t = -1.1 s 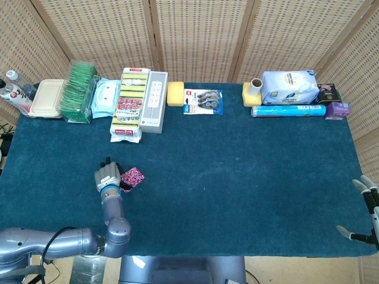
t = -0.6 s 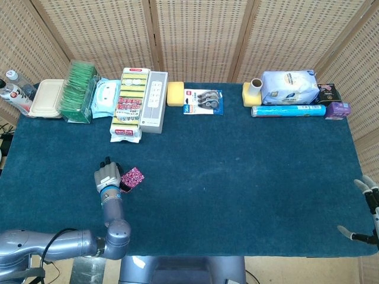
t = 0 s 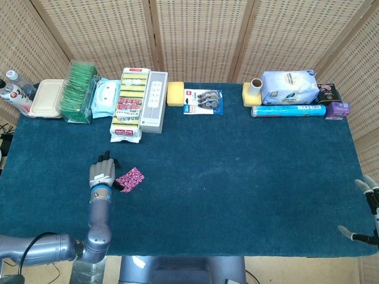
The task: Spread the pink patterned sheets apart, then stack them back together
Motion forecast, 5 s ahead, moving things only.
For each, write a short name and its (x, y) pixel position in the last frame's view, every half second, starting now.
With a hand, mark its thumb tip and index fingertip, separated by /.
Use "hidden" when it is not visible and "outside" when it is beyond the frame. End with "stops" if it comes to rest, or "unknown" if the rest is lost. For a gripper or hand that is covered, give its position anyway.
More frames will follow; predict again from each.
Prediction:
left robot hand: (123, 189)/(119, 166) (120, 182)/(129, 143) (105, 192)/(117, 156) (112, 191)/(123, 155) (115, 191)/(127, 155) (118, 191)/(132, 155) (120, 191)/(134, 155) (117, 189)/(130, 154) (119, 189)/(132, 155) (122, 190)/(135, 155) (116, 188)/(127, 152)

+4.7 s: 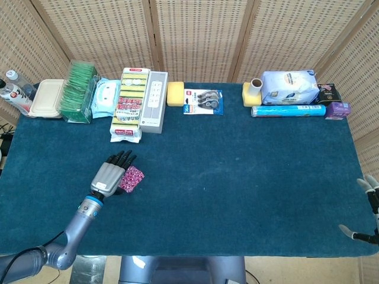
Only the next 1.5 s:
left robot hand: (123, 190)/(136, 156) (107, 188)/(116, 151) (78, 196)/(79, 155) (63, 215)/(63, 172)
right robot hand: (340, 225)/(357, 180) (339, 225)/(357, 180) (343, 221)/(361, 177) (358, 214)/(378, 172)

